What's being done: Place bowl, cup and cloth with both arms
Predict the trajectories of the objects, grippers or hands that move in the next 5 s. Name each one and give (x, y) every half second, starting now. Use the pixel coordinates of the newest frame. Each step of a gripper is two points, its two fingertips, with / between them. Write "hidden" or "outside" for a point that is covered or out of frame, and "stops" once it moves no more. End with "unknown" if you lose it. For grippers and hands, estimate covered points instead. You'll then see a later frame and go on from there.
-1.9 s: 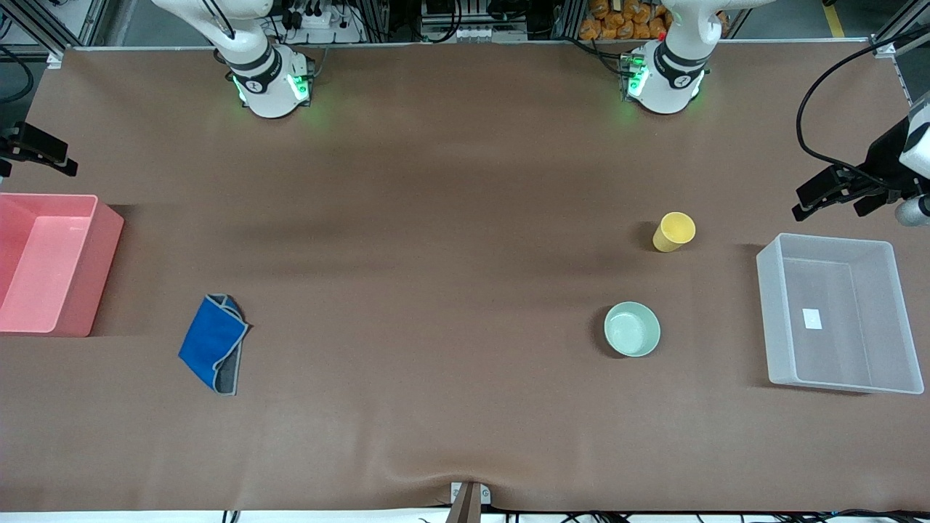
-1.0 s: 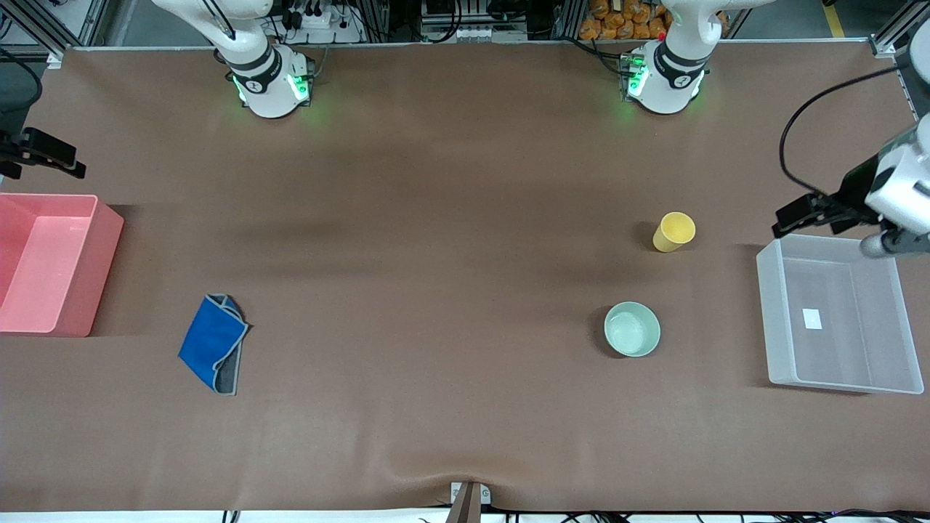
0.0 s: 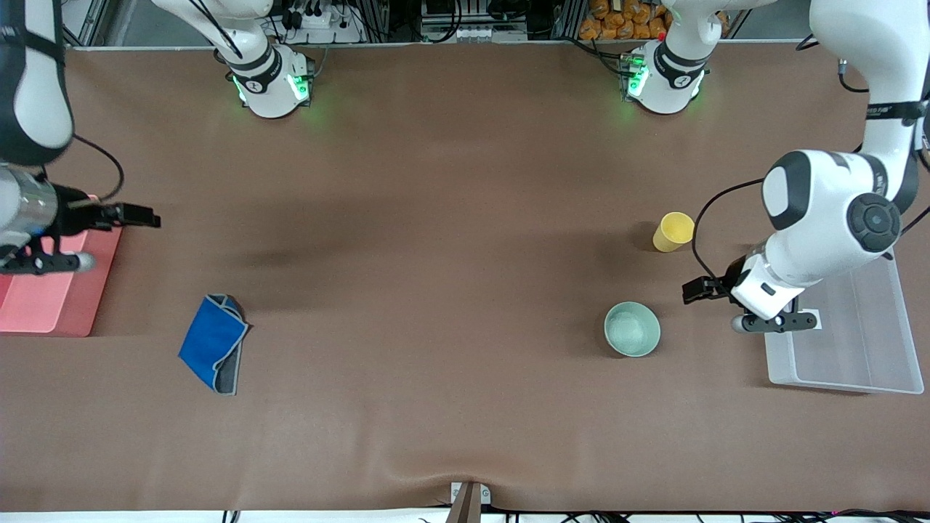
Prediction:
pale green bowl: (632, 330) (632, 330) (632, 330) (632, 330) (645, 331) (695, 334) (770, 316) (852, 273) (856, 270) (834, 285) (819, 286)
blue cloth: (215, 343) (215, 343) (215, 343) (215, 343) (215, 343) (215, 343) (215, 344) (191, 346) (127, 300) (51, 251) (18, 242)
robot's left gripper: (687, 300)/(728, 298) (656, 318)/(695, 314) (644, 327)/(676, 324) (649, 327)/(661, 325) (658, 330)/(659, 330) (703, 339)/(704, 339) (803, 315)/(803, 315) (884, 276)/(885, 276) (887, 274)/(889, 274) (862, 289)/(863, 289) (841, 292)/(842, 292)
robot's right gripper: (118, 227)/(161, 224) (147, 275)/(188, 269) (175, 311)/(212, 302) (173, 332)/(209, 318) (176, 339)/(211, 323) (189, 335)/(210, 325) (201, 332)/(201, 331) (179, 327)/(180, 326) (112, 283)/(113, 283) (32, 232)/(34, 231) outside

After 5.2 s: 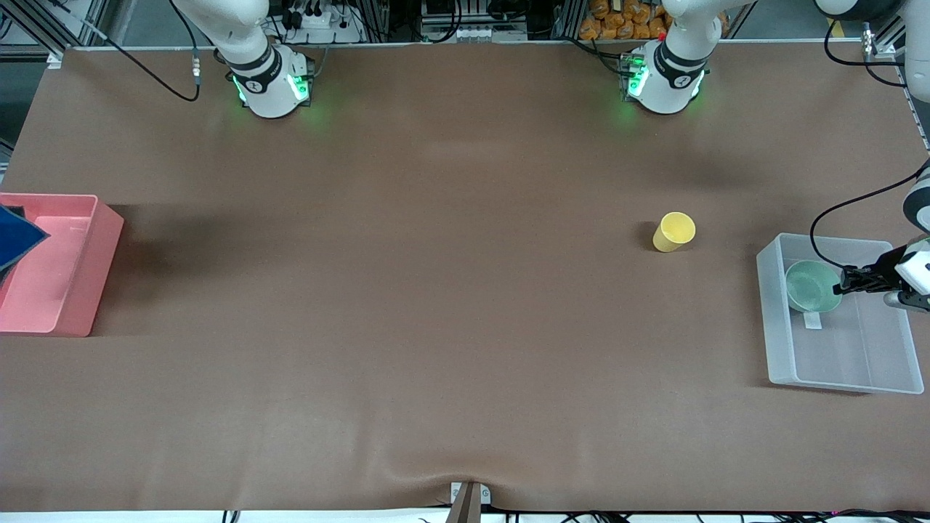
yellow cup: (674, 231) (674, 231) (674, 231) (674, 231) (674, 231) (674, 231) (688, 234) (730, 244) (772, 254) (839, 286) (861, 313)
blue cloth: (7, 240) (11, 253) (19, 264) (35, 267) stops
robot's left gripper: (837, 291)/(838, 292) (830, 296)/(853, 302) (837, 315)/(879, 322) (781, 302)/(822, 303) (712, 267)/(751, 268) (693, 239)/(732, 239) (682, 233)/(710, 233) (694, 233)/(695, 233) (772, 252)/(773, 252) (890, 279)/(892, 279) (882, 323)/(884, 324)
robot's right gripper: outside outside outside outside/(21, 238) outside/(43, 242) (27, 251)/(75, 241) (61, 241)/(108, 236) (73, 227)/(117, 227) (75, 215)/(121, 220) (49, 186)/(100, 192) (45, 171)/(97, 180)

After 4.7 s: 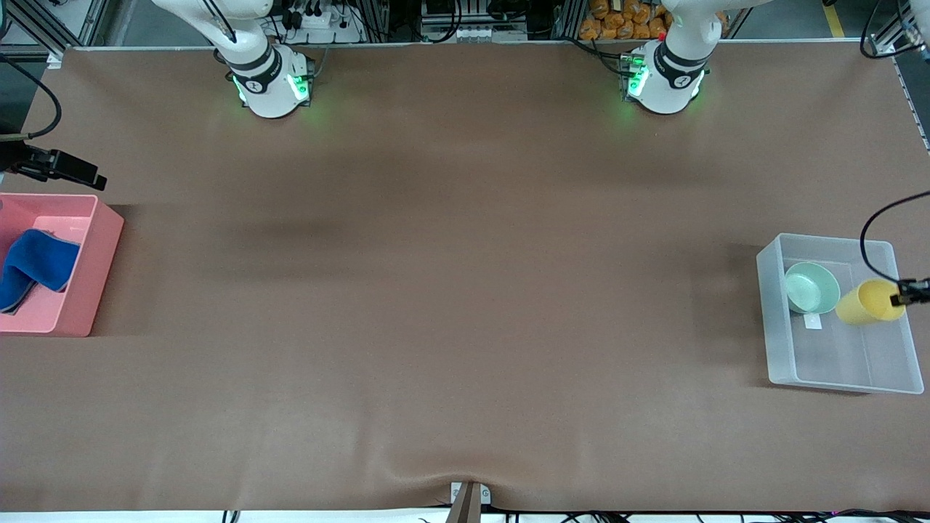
yellow cup: (870, 302) (855, 322) (840, 338) (829, 344) (821, 349) stops
robot's left gripper: (895, 301)/(896, 301) (874, 330)/(875, 330) (860, 339)/(861, 339) (842, 344)/(843, 344) (837, 350)/(842, 350) (832, 356)/(867, 358) (860, 349)/(909, 353) (838, 325)/(889, 322) (841, 269)/(894, 267) (836, 218)/(892, 219) (820, 216)/(880, 219)
robot's right gripper: (51, 176)/(103, 184) (34, 167)/(88, 175) (12, 160)/(69, 169) (31, 149)/(89, 154) (31, 132)/(89, 138) (31, 133)/(90, 139) (20, 134)/(78, 142) (26, 153)/(82, 159) stops

